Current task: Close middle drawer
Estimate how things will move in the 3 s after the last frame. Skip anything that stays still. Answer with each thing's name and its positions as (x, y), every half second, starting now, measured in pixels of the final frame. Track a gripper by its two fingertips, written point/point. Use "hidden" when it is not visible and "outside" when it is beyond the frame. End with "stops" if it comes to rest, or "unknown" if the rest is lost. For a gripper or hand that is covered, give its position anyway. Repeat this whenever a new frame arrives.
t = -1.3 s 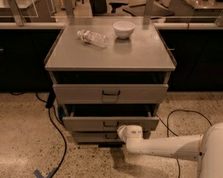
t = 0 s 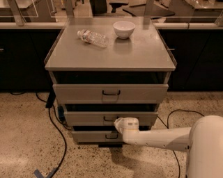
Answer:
white robot gripper: (118, 123)/(121, 123) (118, 123)/(121, 123) (118, 123)/(121, 123) (118, 123)/(121, 123) (118, 123)/(121, 123) (125, 120)/(129, 120) (132, 117)/(136, 117)

